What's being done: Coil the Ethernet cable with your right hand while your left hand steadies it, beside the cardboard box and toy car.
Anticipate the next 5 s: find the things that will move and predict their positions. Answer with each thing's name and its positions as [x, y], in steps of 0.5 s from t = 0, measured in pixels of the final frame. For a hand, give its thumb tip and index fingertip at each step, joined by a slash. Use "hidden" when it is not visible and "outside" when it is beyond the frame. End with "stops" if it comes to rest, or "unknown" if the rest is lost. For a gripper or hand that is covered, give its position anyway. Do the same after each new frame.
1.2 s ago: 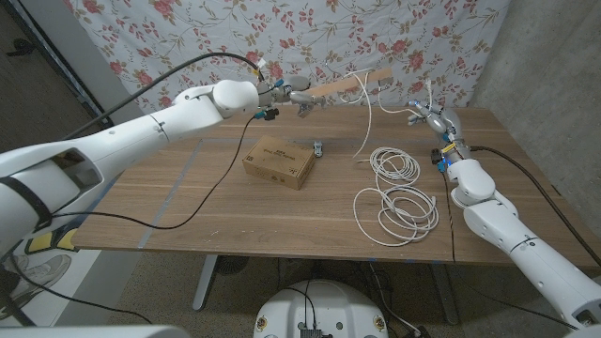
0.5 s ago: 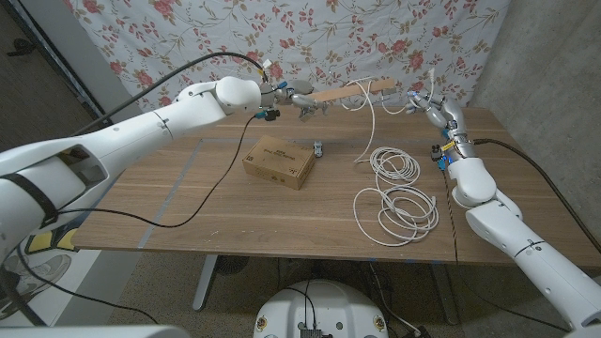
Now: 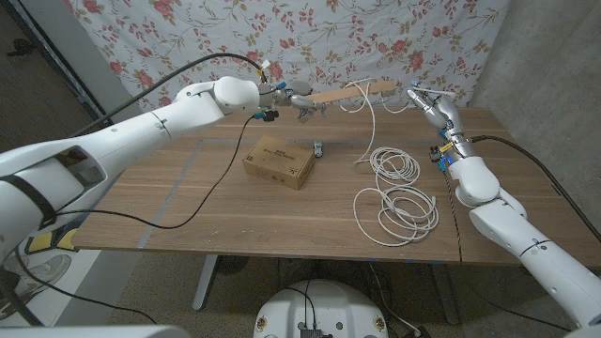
wooden bar with metal brackets: [347, 96] [347, 94] [347, 94] [343, 97] [341, 99] [338, 101] [319, 109] [305, 121] [293, 133] [290, 146] [291, 150]
left robot hand: [322, 106]/[317, 100] [320, 108]/[316, 101] [318, 109]/[315, 102] [317, 109]/[313, 103] [316, 110]/[312, 104] [313, 112]/[309, 107] [299, 119]/[294, 114] [286, 129]/[282, 124] [278, 140]/[274, 136] [274, 155]/[269, 151] [269, 165]/[263, 162]
right robot hand: [408, 91]/[414, 84] [408, 90]/[420, 73] [396, 95]/[422, 65] [393, 97]/[420, 62] [390, 95]/[415, 60] [390, 95]/[414, 57] [380, 93]/[404, 53] [370, 92]/[392, 50] [364, 93]/[385, 53] [365, 93]/[386, 54] [370, 93]/[390, 54]

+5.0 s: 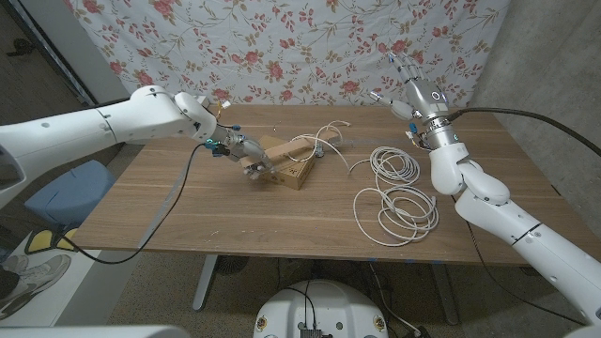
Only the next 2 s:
left robot hand: [269, 165]/[263, 162] [269, 169]/[263, 166] [268, 158]/[259, 149] [269, 137]/[255, 123] [269, 122]/[252, 102]

